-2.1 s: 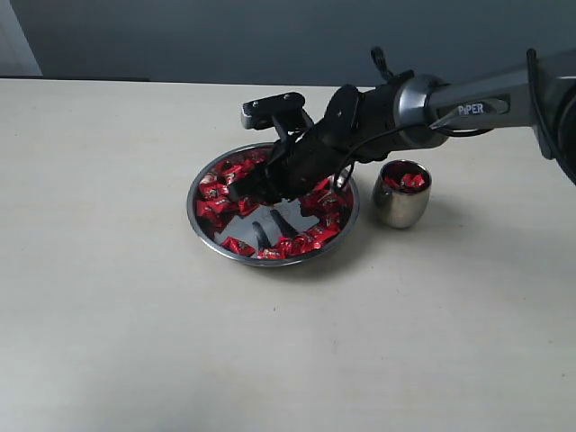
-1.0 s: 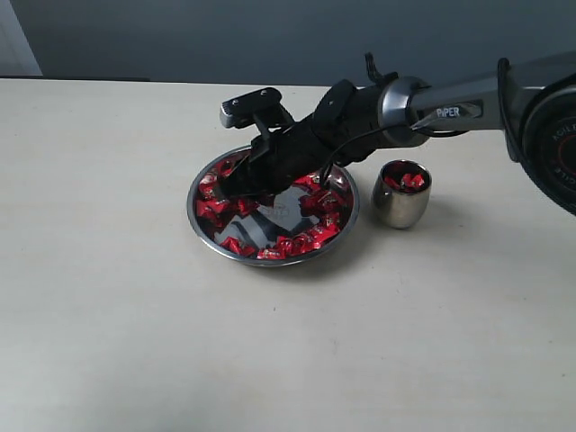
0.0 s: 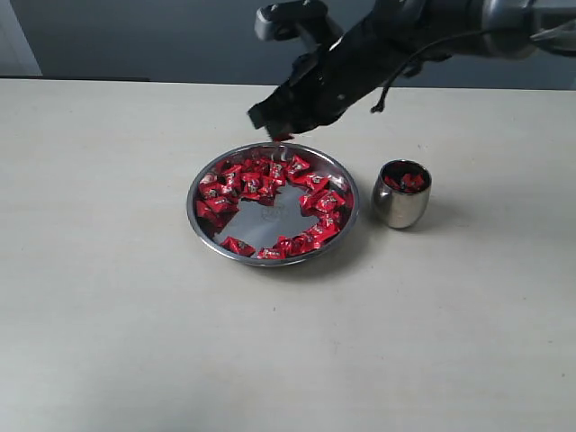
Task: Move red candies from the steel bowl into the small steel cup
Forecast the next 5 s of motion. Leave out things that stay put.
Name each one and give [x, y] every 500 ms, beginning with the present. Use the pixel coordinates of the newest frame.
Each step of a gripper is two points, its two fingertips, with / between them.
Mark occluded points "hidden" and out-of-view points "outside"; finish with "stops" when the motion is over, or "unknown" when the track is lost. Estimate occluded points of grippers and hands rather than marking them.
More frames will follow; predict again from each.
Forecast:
red wrapped candy: [282, 135] [415, 151] [409, 179] stops
red wrapped candy: [267, 192] [267, 192] [267, 192] [267, 192] [267, 192] [267, 192] [267, 192] [267, 192] [269, 188] [274, 178] [361, 149]
robot's right gripper: [255, 135]/[268, 131] [396, 144]/[409, 142] [392, 170]/[407, 167] [388, 162]/[410, 158] [274, 136]/[296, 134] [232, 168]/[255, 160] [244, 180]/[266, 172] [247, 188]/[270, 181] [259, 202]/[281, 193] [265, 191]/[275, 187] [381, 132]/[392, 128]

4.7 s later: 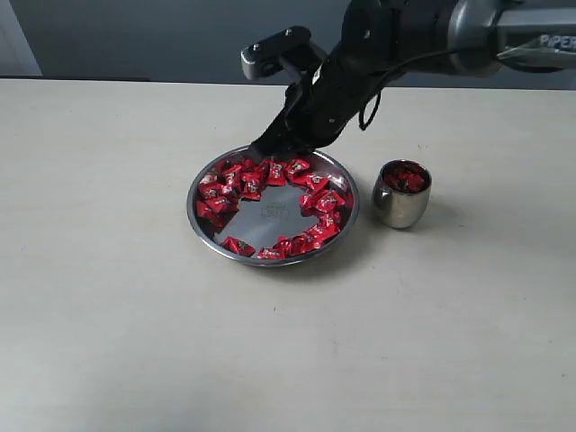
red wrapped candy: [283, 152] [414, 148] [407, 181] stops
red wrapped candy: [251, 185] [251, 185] [251, 185] [251, 185] [251, 185] [251, 185] [251, 185] [251, 185] [251, 185] [252, 184] [259, 163]
robot's right gripper: [274, 159]/[283, 153] [396, 148]/[407, 145] [390, 180]/[400, 177] [383, 177]/[407, 168] [353, 137]/[379, 133] [269, 159]/[294, 152] [245, 184]/[269, 176] [244, 185]/[268, 180] [225, 182]/[249, 176] [234, 192]/[256, 183] [239, 169]/[253, 164]

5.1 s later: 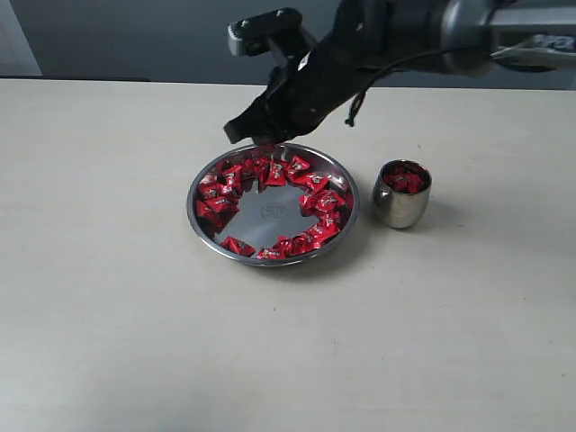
red wrapped candy: [265, 142] [405, 162] [404, 177] [404, 177] [405, 175] stops
red wrapped candy: [232, 175] [232, 175] [232, 175] [232, 175] [232, 175] [232, 175] [232, 175] hidden hidden hidden [249, 142]
robot's right gripper: [245, 142]/[259, 137] [391, 152]/[406, 150] [392, 174]/[406, 170] [388, 174]/[412, 168] [380, 144]/[406, 141] [277, 173]/[302, 165] [214, 172]/[244, 161] [206, 176]/[235, 167] [215, 177]/[239, 170] [227, 179]/[230, 178] [219, 129]/[222, 128]

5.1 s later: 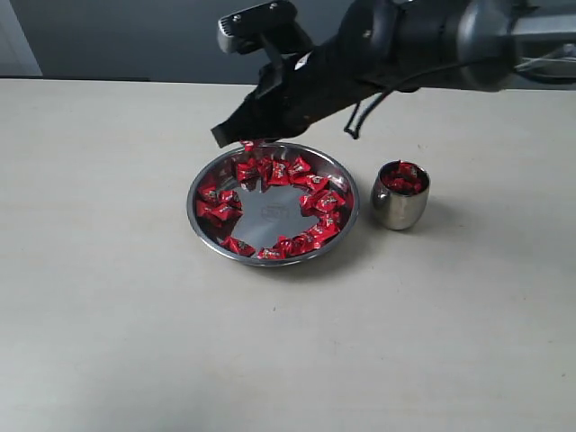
red wrapped candy: [249, 142] [409, 151] [400, 185] [400, 185] hidden [403, 175] stops
robot's right gripper: [239, 130]/[242, 129] [403, 135]/[406, 134] [400, 174]/[403, 173] [400, 176]/[403, 176] [391, 179]/[412, 174] [396, 140]/[419, 136] [302, 165]/[324, 158] [216, 167]/[236, 160] [213, 204]/[232, 197] [216, 199]/[235, 192] [225, 201]/[225, 201]

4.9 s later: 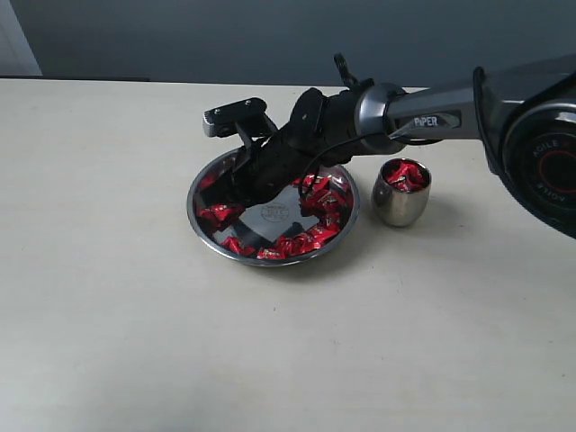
red wrapped candy: [224, 212] [221, 214] [218, 217] [214, 217] [211, 179] [343, 152] [392, 165] stops
robot's right gripper: [225, 201]/[225, 201] [205, 213]/[232, 200] [213, 214]/[230, 206] [221, 211]/[222, 211] [215, 173]/[215, 173] [352, 138]/[352, 138] [408, 165]/[409, 165] [407, 175]/[408, 175] [396, 178]/[419, 175] [401, 142]/[426, 139] [360, 139]/[361, 139]

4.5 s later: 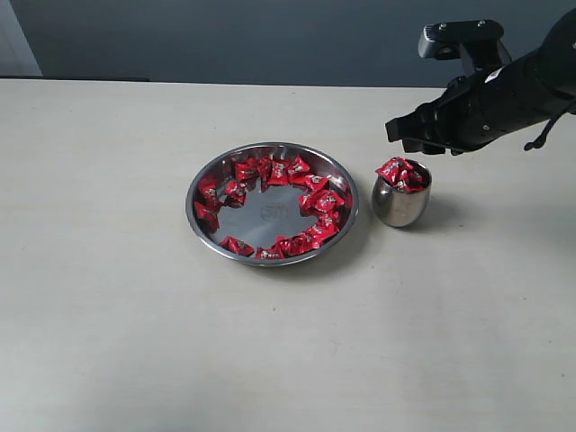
robot's right gripper: [401, 142]/[426, 139] [360, 139]/[361, 139] [348, 142]/[348, 142] [352, 144]/[353, 144] [384, 153]/[384, 153] [384, 171]/[384, 172] [389, 162]/[389, 163] [388, 145]/[388, 144] [422, 169]/[422, 169] [559, 189]/[559, 189] outside

